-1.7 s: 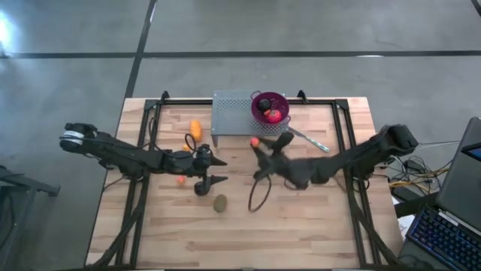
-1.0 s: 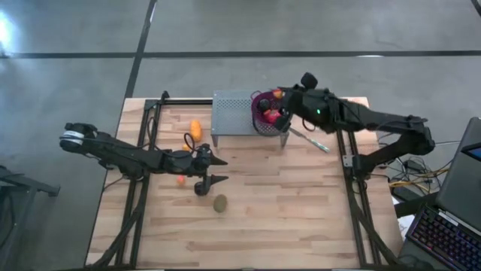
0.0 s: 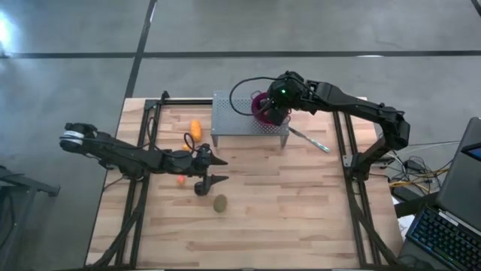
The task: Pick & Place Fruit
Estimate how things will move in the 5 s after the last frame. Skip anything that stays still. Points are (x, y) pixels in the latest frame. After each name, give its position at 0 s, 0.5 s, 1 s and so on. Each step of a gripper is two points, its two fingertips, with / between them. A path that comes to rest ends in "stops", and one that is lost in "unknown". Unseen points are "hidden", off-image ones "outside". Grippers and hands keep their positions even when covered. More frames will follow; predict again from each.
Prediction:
robot's left gripper: (227, 164)/(228, 177) (227, 164)/(228, 177) (227, 164)/(228, 177) (227, 164)/(228, 177) (227, 164)/(228, 177) (227, 164)/(228, 177) (227, 164)/(228, 177) (227, 164)/(228, 177) (227, 165)/(228, 178) (226, 168)/(227, 181) (217, 178)/(219, 190)
robot's right gripper: (271, 101)/(275, 95) (276, 108)/(279, 101) (272, 110)/(276, 104) (272, 111)/(275, 105) (272, 111)/(275, 105) (273, 111)/(278, 103) (277, 109)/(282, 100) (277, 126)/(279, 120) (279, 166)/(280, 162) (287, 172)/(288, 168) (284, 172)/(286, 166)

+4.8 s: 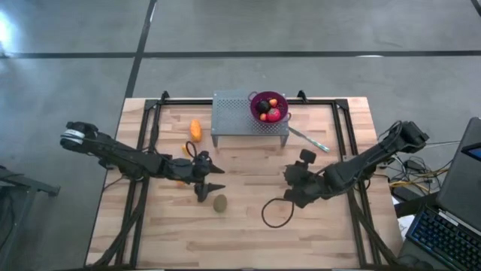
robot's left gripper: (224, 173)/(225, 186) (204, 178)/(207, 192) (184, 176)/(189, 189) (177, 173)/(183, 186) (175, 172)/(180, 185) (176, 174)/(182, 186) (174, 175)/(184, 182) (174, 176)/(184, 181) stops

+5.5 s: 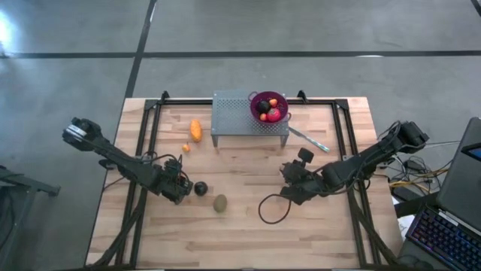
small red-orange peach: (180, 179) hidden (200, 171) (210, 175) (216, 181) (221, 185) (237, 189) (244, 190) stops
robot's left gripper: (178, 176)/(183, 179) (182, 173)/(188, 176) (202, 168)/(206, 173) (212, 172)/(215, 177) (219, 180)/(221, 186) (224, 184)/(224, 190) (242, 186)/(242, 194) (250, 188)/(250, 195) stops
robot's right gripper: (280, 169)/(282, 165) (280, 170)/(282, 164) (279, 171)/(282, 163) (275, 173)/(277, 165) (264, 181)/(266, 174) (250, 195)/(251, 183) (241, 202)/(243, 187) (243, 196)/(246, 184) stops

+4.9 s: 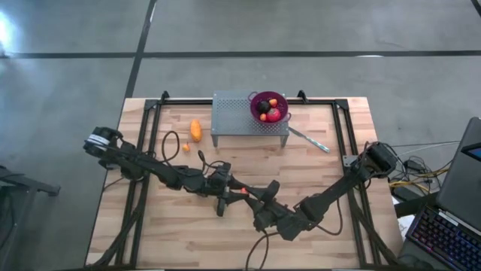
small red-orange peach: (244, 191) (245, 191) (245, 191) (245, 192) (246, 191) (247, 189) (249, 168) (260, 133) (275, 95) (277, 86) (271, 97)
robot's left gripper: (250, 189)/(249, 196) (250, 189)/(249, 196) (250, 189)/(249, 196) (249, 188)/(249, 198) (245, 185)/(245, 199) (224, 159)/(230, 170) (219, 157)/(226, 167) stops
robot's right gripper: (243, 195)/(245, 187) (244, 194)/(245, 188) (244, 194)/(245, 188) (244, 194)/(245, 188) (244, 194)/(245, 188) (247, 189)/(249, 184) (246, 176)/(249, 171) (260, 127)/(264, 121) (276, 93)/(282, 85) (273, 90)/(278, 83) (267, 102)/(272, 96)

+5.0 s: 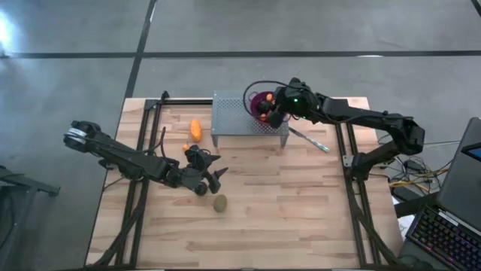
small red-orange peach: (271, 97) (274, 100) (275, 103) (277, 105) stops
robot's left gripper: (220, 156)/(227, 167) (220, 156)/(227, 167) (220, 156)/(227, 167) (220, 156)/(227, 167) (218, 156)/(225, 167) (206, 130)/(216, 138) (194, 119)/(205, 122) (190, 118)/(201, 122) (184, 122)/(196, 125) (182, 126)/(196, 129) (186, 130)/(199, 132)
robot's right gripper: (267, 102)/(272, 96) (271, 104)/(275, 98) (270, 106)/(277, 96) (274, 107)/(280, 98) (286, 137)/(288, 131) (295, 148)/(296, 145) stops

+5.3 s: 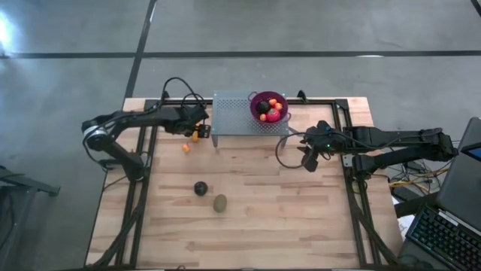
orange mango: (195, 130) (195, 130) (195, 130) (194, 130) (192, 130) (187, 129) (190, 130) (207, 146) (217, 161) (226, 166) (237, 168)
robot's left gripper: (186, 131)/(199, 133) (185, 130)/(198, 133) (186, 130)/(197, 132) (187, 130)/(196, 132) (185, 132)/(195, 134) (178, 127)/(188, 130) (181, 131)/(190, 134) (199, 146)/(205, 152) (220, 163)/(220, 172) (225, 162)/(223, 173) (244, 165)/(243, 177)
robot's right gripper: (298, 148)/(300, 143) (298, 148)/(300, 143) (298, 147)/(300, 145) (298, 147)/(300, 144) (298, 148)/(300, 143) (297, 149)/(300, 143) (298, 148)/(300, 144) (298, 147)/(299, 145) (298, 148)/(300, 144) (294, 148)/(296, 143) (284, 164)/(285, 158)

